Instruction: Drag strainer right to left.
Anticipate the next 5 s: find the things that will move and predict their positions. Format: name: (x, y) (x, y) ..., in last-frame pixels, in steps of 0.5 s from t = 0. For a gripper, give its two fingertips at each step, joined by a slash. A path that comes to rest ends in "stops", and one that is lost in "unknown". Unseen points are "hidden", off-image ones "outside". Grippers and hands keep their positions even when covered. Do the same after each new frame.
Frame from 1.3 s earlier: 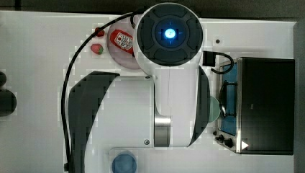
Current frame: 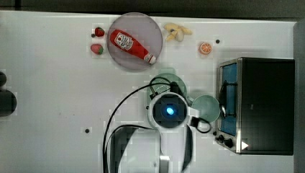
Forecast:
green oval strainer: (167, 103) (167, 103) (166, 103) (158, 102) (150, 102) (138, 101) (125, 101) (114, 103) (101, 101) (90, 98) (78, 100)
gripper: (168, 125)/(157, 104) (161, 115)/(156, 94) (160, 111)/(157, 91) (148, 118)/(148, 99) (138, 114)/(137, 96) (121, 111)/(120, 92) (110, 112)/(109, 93) (100, 115)/(99, 96) (84, 108)/(85, 89) (71, 106)/(71, 86) (60, 113)/(60, 94)

